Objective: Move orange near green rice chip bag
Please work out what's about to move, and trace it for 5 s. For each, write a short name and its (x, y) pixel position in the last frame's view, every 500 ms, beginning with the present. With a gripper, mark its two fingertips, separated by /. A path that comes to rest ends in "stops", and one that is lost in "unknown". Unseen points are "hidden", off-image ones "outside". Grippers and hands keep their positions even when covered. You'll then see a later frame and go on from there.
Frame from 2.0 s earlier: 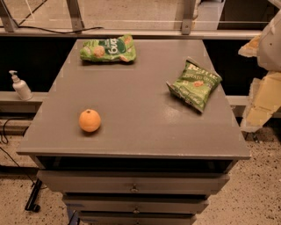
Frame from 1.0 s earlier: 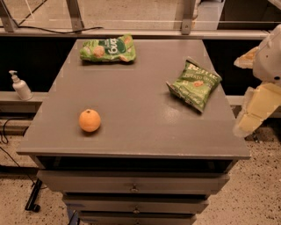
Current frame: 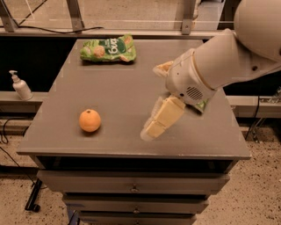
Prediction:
orange: (90, 120) (90, 120) (90, 120) (90, 120) (90, 120) (90, 120) (90, 118) (95, 113) (101, 108) (102, 84) (104, 71)
robot gripper: (145, 137)/(154, 70) (149, 139)/(154, 73) (133, 144)/(140, 80) (109, 151)/(118, 89) (87, 148)/(102, 87) (77, 138)/(92, 88) (73, 125)/(83, 98) (79, 117)/(85, 101) (86, 111)/(90, 97) (86, 88)/(90, 73) (88, 75)/(92, 60)

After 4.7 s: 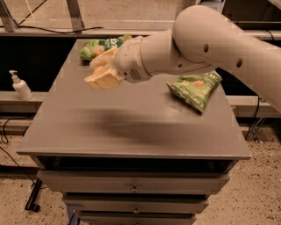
orange: (103, 76) (105, 68) (107, 61) (103, 48) (101, 40) (105, 47) (110, 54) (113, 59) (113, 59) (113, 60) (113, 62)
robot gripper: (86, 80)/(90, 65) (89, 73)/(93, 58) (91, 66)/(95, 51) (89, 52)/(92, 38) (87, 45)/(90, 31) (93, 52)/(95, 38) (98, 59)/(101, 45) (102, 63)/(104, 50) (102, 62)/(105, 48) (102, 63)/(105, 46) (102, 76)/(110, 35)

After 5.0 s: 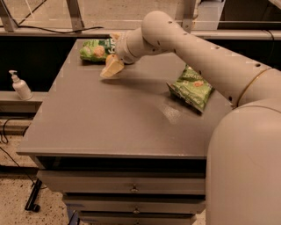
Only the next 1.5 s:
robot gripper: (102, 76)/(110, 35) (105, 76)/(117, 29) (117, 70)/(134, 18) (133, 59)/(157, 5)

